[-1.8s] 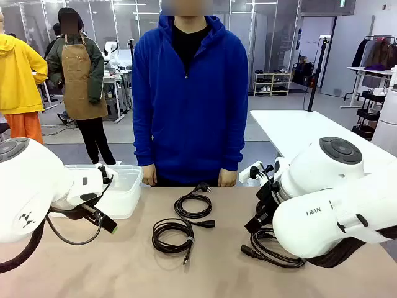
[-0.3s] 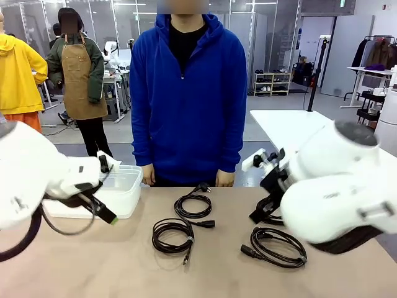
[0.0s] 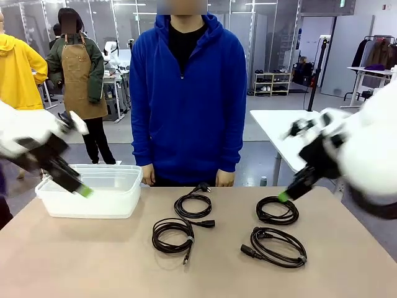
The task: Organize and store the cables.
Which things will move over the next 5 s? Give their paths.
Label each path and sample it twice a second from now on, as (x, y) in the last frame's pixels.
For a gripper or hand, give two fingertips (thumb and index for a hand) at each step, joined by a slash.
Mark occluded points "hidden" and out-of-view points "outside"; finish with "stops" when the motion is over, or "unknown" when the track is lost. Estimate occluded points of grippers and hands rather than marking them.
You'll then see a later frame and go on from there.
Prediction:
black power cable with dark strap: (194, 205) (194, 205) (194, 205) (194, 198) (195, 192) (204, 160) (210, 135) (233, 131) (271, 131) (291, 125) (292, 122)
hand on the left: (154, 182)/(151, 184) (154, 182)/(151, 184) (154, 180)/(151, 183) (154, 178)/(151, 181) (154, 176)/(151, 179) (158, 180)/(154, 183) (188, 162)/(189, 169) (231, 141)/(232, 151) (273, 129)/(268, 138) (288, 122)/(291, 129) (293, 122)/(297, 128)
hand on the right: (216, 184)/(220, 188) (216, 184)/(220, 188) (187, 165)/(187, 171) (187, 166)/(188, 173) (187, 167)/(189, 175) (200, 145)/(206, 152) (210, 122)/(216, 129) (230, 118)/(236, 125) (264, 119)/(272, 125) (279, 115)/(286, 120) (279, 115)/(287, 118)
robot's left gripper: (78, 190)/(69, 174) outside outside outside stops
robot's right gripper: (305, 175)/(290, 193) (394, 185)/(391, 205) outside outside outside outside outside outside outside (369, 200)/(372, 222) (317, 229)/(325, 254)

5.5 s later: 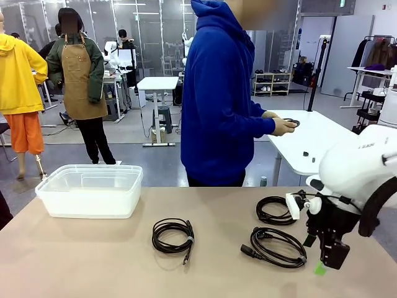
black power cable with dark strap: (284, 123) (285, 121) (286, 119) (287, 119) (298, 120) (293, 123) (288, 125) (286, 129) (283, 131) stops
hand on the left: (295, 125)/(294, 130) (298, 136)/(299, 140) (301, 147)/(304, 149) (301, 155)/(306, 156) (303, 115)/(301, 122) (299, 117)/(296, 124) (295, 120)/(291, 127) (289, 126)/(284, 131) (281, 124)/(284, 130) (284, 121)/(287, 128) (286, 126)/(286, 134)
hand on the right: (273, 116)/(281, 120) (276, 115)/(283, 119) (279, 114)/(285, 117) (282, 115)/(288, 118) (290, 112)/(297, 115) (285, 113)/(293, 117) (281, 115)/(288, 119) (277, 119)/(285, 124) (274, 121)/(280, 125) (277, 118)/(285, 121) (281, 119)/(289, 123)
robot's right gripper: (307, 248)/(317, 273) (303, 251)/(314, 277) (303, 251)/(314, 277) (302, 245)/(319, 273) (301, 249)/(319, 276) (295, 249)/(314, 275) (296, 249)/(316, 275) (293, 248)/(316, 273) (299, 261)/(307, 269) (303, 262)/(304, 263) (302, 257)/(307, 262)

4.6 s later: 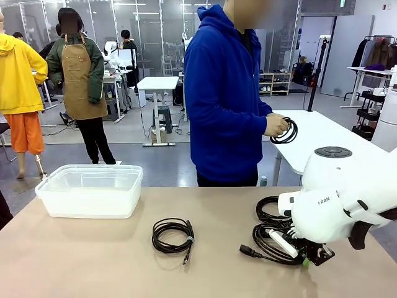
black power cable with grey strap: (275, 245) (276, 240) (270, 225) (239, 219) (227, 228) (215, 238) (205, 246) (205, 250) stops
thin black USB cable: (174, 238) (174, 238) (174, 238) (174, 238) (168, 234) (163, 231) (159, 228) stops
hand on the left: (285, 121)/(287, 127) (286, 127)/(286, 135) (287, 124)/(288, 132) outside outside outside (289, 110)/(292, 116) (290, 106)/(296, 109) stops
hand on the right: (279, 117)/(287, 120) (281, 119)/(290, 124) (282, 118)/(290, 124) outside outside outside outside outside (288, 106)/(295, 108) (287, 105)/(293, 108) (290, 107)/(295, 112)
robot's left gripper: outside outside outside outside outside outside outside outside outside outside (23, 187)/(38, 160)
robot's right gripper: (302, 260)/(305, 264) (303, 255)/(307, 259) (293, 235)/(296, 240) (255, 231)/(257, 235) (224, 241)/(226, 245) (208, 251)/(209, 256) (204, 263)/(205, 272) (202, 256)/(203, 273) (206, 246)/(207, 269) (237, 227)/(236, 250) (307, 204)/(311, 226)

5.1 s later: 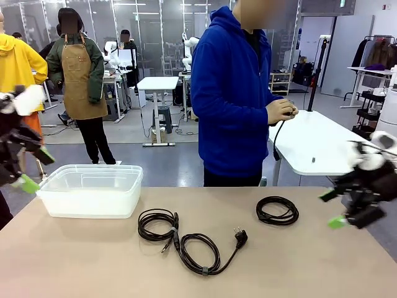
hand on the left: (290, 104)/(293, 110) (291, 103)/(294, 109) (292, 102)/(295, 107) (294, 102)/(297, 107) (296, 103)/(298, 108) (295, 104)/(298, 109) (295, 106)/(297, 111) (296, 106)/(297, 111) (297, 107)/(297, 112) (297, 107)/(297, 114) (298, 101)/(297, 107)
hand on the right: (291, 107)/(295, 114) (293, 106)/(296, 113) (295, 105)/(297, 113) (297, 105)/(298, 113) (298, 106)/(300, 113) (298, 107)/(301, 114) (297, 108)/(301, 115) (297, 106)/(300, 114) (296, 105)/(300, 112) (295, 103)/(300, 110) (297, 98)/(302, 104)
robot's left gripper: (33, 190)/(50, 163) (88, 211)/(110, 183) (148, 216)/(168, 189) (164, 225)/(177, 199) (164, 225)/(177, 199) (173, 251)/(185, 223) (193, 265)/(201, 236) (200, 270)/(205, 241) (201, 276)/(204, 249) (209, 283)/(209, 257) (212, 279)/(211, 263)
robot's right gripper: (323, 201)/(328, 225) outside outside outside stops

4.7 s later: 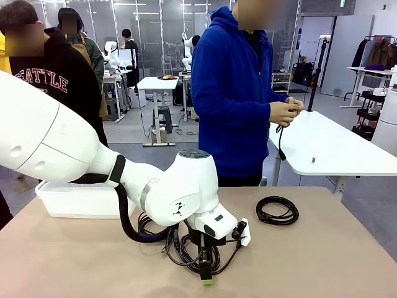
black power cable with dark strap: (282, 125) (282, 117) (282, 113) (281, 114) (281, 117) (281, 120) (277, 122) (268, 132) (258, 141) (252, 147) (249, 154)
black power cable with grey strap: (205, 250) (206, 250) (207, 246) (198, 225) (189, 211) (184, 207) (168, 158) (139, 150) (110, 142) (93, 139) (91, 137)
hand on the left: (298, 107)/(297, 114) (298, 97)/(298, 103) (298, 91)/(299, 96) (299, 93)/(300, 98) (298, 96)/(299, 101) (295, 99)/(297, 105) (292, 101)/(293, 107) (276, 115)/(276, 122) (261, 129)/(258, 136) (249, 137)/(247, 145) (239, 144)/(241, 154)
hand on the right: (295, 102)/(300, 109) (298, 95)/(303, 101) (299, 91)/(304, 96) (299, 93)/(304, 97) (298, 97)/(303, 101) (297, 101)/(300, 109) (293, 104)/(295, 112) (279, 120)/(280, 130) (265, 135)/(264, 148) (254, 145)/(250, 158) (253, 151)/(249, 162)
robot's left gripper: (211, 279)/(211, 269) (212, 272)/(212, 272) (212, 269)/(212, 265) (205, 245)/(206, 240) (183, 208)/(186, 204) (184, 209)/(186, 205) (159, 158)/(162, 154) (103, 142)/(106, 138) (79, 140)/(82, 136) (80, 140)/(83, 136) (79, 136)/(81, 133)

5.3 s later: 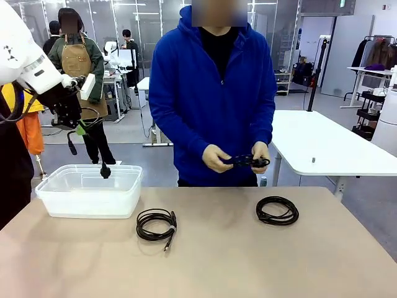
black power cable with dark strap: (246, 161) (281, 214) (294, 249) stops
black power cable with grey strap: (89, 133) (90, 137) (91, 157) (91, 180) (89, 188) (88, 192) stops
tightly coiled black cable: (277, 210) (277, 210) (277, 210) (277, 210) (277, 210) (277, 210) (277, 210) (277, 210) (272, 209) (260, 201) (252, 191)
hand on the left: (231, 158)/(233, 166) (183, 173)/(181, 176) (168, 176)/(163, 179) (184, 186)/(179, 191) (196, 188)/(191, 194) (195, 187)/(190, 193) (206, 177)/(202, 182) (187, 164)/(184, 168) (167, 159)/(165, 163) (149, 167)/(147, 171) (145, 178)/(143, 183)
hand on the right: (256, 159)/(256, 169) (285, 207)/(297, 209) (301, 219)/(314, 222) (297, 190)/(305, 195) (264, 174)/(268, 177) (266, 172)/(268, 175) (263, 171)/(263, 176) (274, 175)/(284, 184) (287, 197)/(299, 205) (271, 200)/(281, 203) (263, 188)/(272, 188)
robot's left gripper: (82, 132)/(84, 128) (86, 135)/(87, 132) (86, 156)/(87, 153) (87, 182)/(89, 176) (82, 181)/(88, 168) (82, 180)/(88, 165) (83, 180)/(88, 165) (83, 180)/(88, 166) (83, 180)/(88, 166) (83, 180)/(88, 166) (78, 174)/(84, 160)

